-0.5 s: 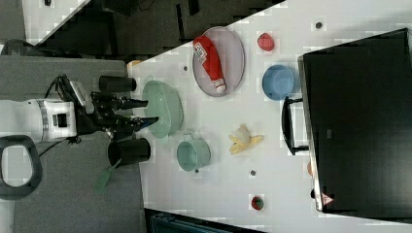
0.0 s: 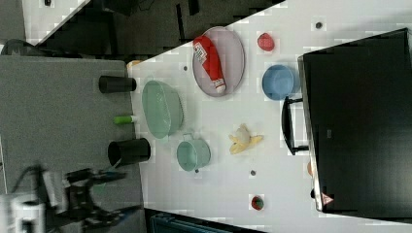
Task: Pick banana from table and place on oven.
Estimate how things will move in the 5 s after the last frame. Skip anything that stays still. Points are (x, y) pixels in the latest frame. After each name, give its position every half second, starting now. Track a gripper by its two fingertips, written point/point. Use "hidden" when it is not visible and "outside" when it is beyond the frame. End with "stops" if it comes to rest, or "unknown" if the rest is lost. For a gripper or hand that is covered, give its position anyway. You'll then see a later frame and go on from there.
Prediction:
peeled plush banana: (243, 140) (243, 140) (243, 140) (243, 140) (241, 137) (237, 132) (234, 127) (201, 126) (190, 117) (212, 116) (290, 127)
black robot gripper: (126, 175)/(142, 207) (160, 153)/(176, 180) (195, 130)/(210, 153) (218, 122)/(234, 143) (222, 123)/(235, 140) (225, 125)/(234, 137) (227, 128)/(233, 135) (194, 129)/(201, 135) (182, 119)/(190, 129) (204, 116)/(212, 129) (281, 129)/(288, 142)

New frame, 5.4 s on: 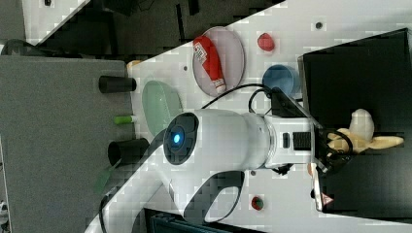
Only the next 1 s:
black robot gripper: (350, 140)/(355, 153) (257, 127)/(269, 145) (164, 114)/(183, 138)

